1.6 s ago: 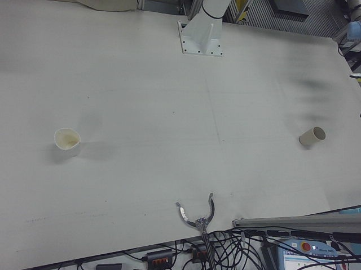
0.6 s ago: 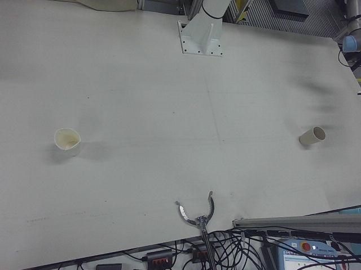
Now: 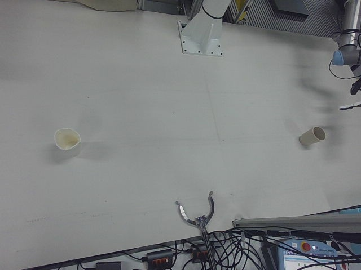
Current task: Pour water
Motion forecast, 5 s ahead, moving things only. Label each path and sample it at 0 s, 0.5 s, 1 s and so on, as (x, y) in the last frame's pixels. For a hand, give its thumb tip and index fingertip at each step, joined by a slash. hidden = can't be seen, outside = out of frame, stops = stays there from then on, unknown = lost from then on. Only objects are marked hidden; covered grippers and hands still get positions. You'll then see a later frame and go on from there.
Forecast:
right robot hand: (340, 108)/(360, 140) (328, 114)/(350, 145) (317, 120)/(340, 151) (308, 125)/(330, 156) (306, 126)/(327, 157) (304, 127)/(323, 157) (303, 128)/(320, 157) (302, 129)/(316, 157) (301, 129)/(315, 157) (298, 128)/(312, 156) (292, 127)/(305, 155)

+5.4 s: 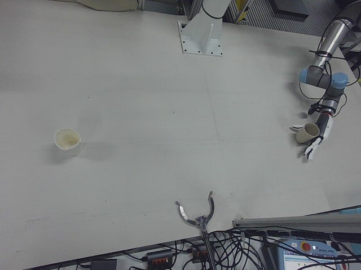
beige cup: (307, 133) (308, 133) (309, 132) (312, 131) (316, 129) (319, 127) (324, 123) (329, 118) (333, 115) stops
left robot hand: outside outside outside outside outside outside outside outside (49, 115)/(0, 172) (46, 121)/(0, 175) (43, 127)/(0, 177)
right robot hand: (292, 127)/(305, 155) (292, 127)/(304, 152) (294, 126)/(304, 140) (298, 125)/(306, 137) (303, 123)/(310, 135) (308, 122)/(313, 134) (313, 118)/(319, 129) (317, 114)/(325, 125) (320, 111)/(328, 122) stops

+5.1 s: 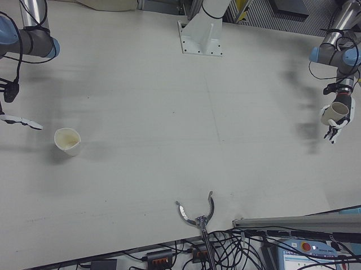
white paper cup: (68, 142) (68, 142) (68, 142) (73, 141) (72, 139) (68, 137) (68, 135) (88, 134) (109, 133) (130, 131) (162, 108)
beige cup: (335, 114) (335, 113) (335, 113) (335, 113) (334, 113) (333, 113) (329, 112) (300, 105) (271, 98) (243, 92) (238, 89)
left robot hand: (42, 128)/(0, 178) (60, 126)/(23, 172) (77, 124)/(45, 167) (91, 125)/(65, 165) (88, 126)/(72, 159) (79, 127)/(76, 151) (73, 127)/(81, 143) (95, 125)/(104, 141) (117, 123)/(128, 140) (139, 120)/(151, 137) (169, 98)/(182, 116)
right robot hand: (322, 110)/(329, 120) (322, 109)/(329, 120) (322, 109)/(329, 120) (322, 109)/(329, 120) (321, 109)/(329, 120) (320, 109)/(328, 119) (316, 108)/(324, 119) (288, 103)/(293, 112) (260, 97)/(262, 106) (233, 92)/(232, 101) (228, 89)/(226, 98)

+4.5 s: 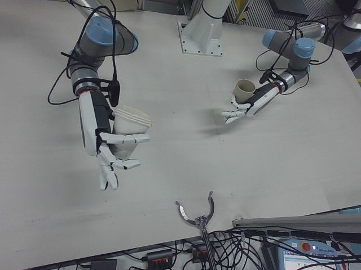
white paper cup: (128, 132) (160, 109) (192, 86) (214, 72) (212, 76) (179, 93) (154, 104) (129, 115) (111, 124) (111, 125) (113, 133)
beige cup: (244, 92) (238, 89) (232, 86) (228, 85) (230, 87) (243, 92) (261, 97) (279, 103) (294, 107) (297, 108) (298, 112)
left robot hand: (137, 121)/(149, 138) (167, 99)/(180, 118) (197, 77)/(211, 97) (219, 64)/(237, 83) (219, 67)/(238, 84) (182, 87)/(194, 106) (158, 98)/(168, 117) (134, 110)/(143, 128) (118, 118)/(122, 139) (130, 111)/(119, 146) (134, 98)/(113, 139)
right robot hand: (234, 92)/(232, 101) (228, 89)/(227, 98) (222, 86)/(221, 96) (218, 85)/(216, 94) (220, 87)/(218, 96) (233, 93)/(232, 102) (250, 97)/(250, 106) (267, 102)/(269, 110) (281, 105)/(284, 114) (283, 107)/(287, 114) (285, 111)/(288, 119)

